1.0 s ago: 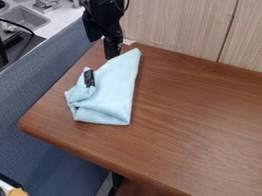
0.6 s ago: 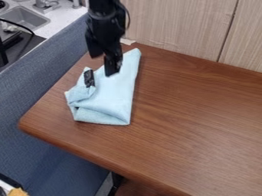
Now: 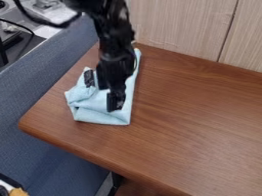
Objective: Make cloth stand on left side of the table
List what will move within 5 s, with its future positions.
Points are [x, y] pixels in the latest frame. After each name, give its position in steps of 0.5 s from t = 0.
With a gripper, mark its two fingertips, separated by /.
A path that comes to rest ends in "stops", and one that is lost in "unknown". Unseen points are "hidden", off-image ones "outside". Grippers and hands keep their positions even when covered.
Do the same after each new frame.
light blue cloth: [108, 91] [107, 92] [107, 93] [106, 94] [115, 84] [126, 80] [124, 80] [123, 80] [122, 80] [125, 84] [125, 80]
black robot gripper: [103, 88]/[114, 110] [105, 103]/[113, 123] [108, 95]/[115, 108] [112, 87]/[116, 93] [122, 62]/[126, 65] [128, 53]/[132, 56] [119, 63]/[123, 66] [116, 67]/[121, 70] [109, 67]/[122, 74] [107, 57]/[122, 69] [108, 40]/[124, 55]

